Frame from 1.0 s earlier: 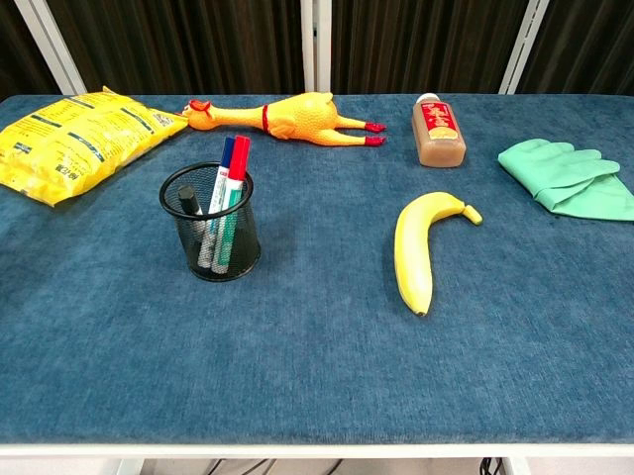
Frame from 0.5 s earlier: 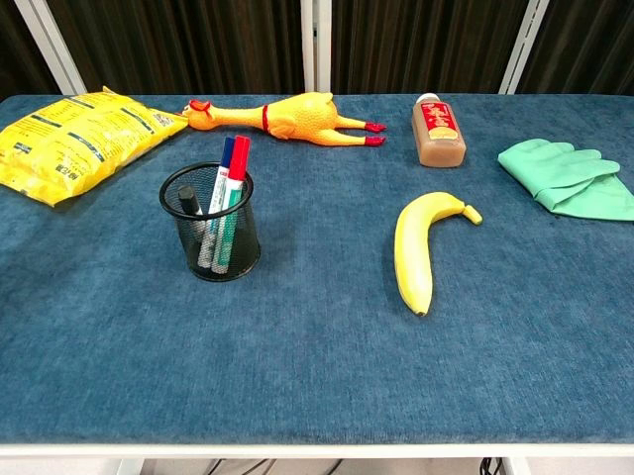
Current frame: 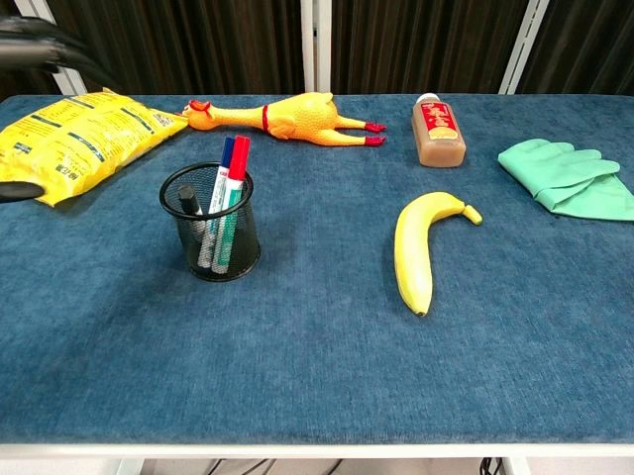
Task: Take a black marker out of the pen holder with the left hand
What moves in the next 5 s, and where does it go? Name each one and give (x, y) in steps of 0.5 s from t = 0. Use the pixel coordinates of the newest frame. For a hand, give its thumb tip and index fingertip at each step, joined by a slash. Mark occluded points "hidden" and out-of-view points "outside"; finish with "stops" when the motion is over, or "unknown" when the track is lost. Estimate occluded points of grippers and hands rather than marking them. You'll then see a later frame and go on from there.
white marker with black cap: (199, 221) (199, 221) (199, 221) (199, 221) (199, 221) (198, 218) (186, 185) (126, 122) (51, 117) (70, 191) (119, 240)
left robot hand: (44, 192)/(113, 84) (125, 207)/(180, 134) (156, 220)/(190, 176) (177, 217)/(199, 189) (184, 215)/(196, 192) (184, 211)/(193, 192) (170, 176)/(178, 155) (96, 106)/(105, 89) (21, 97)/(31, 93) (31, 146)/(46, 110) (50, 149)/(72, 54)

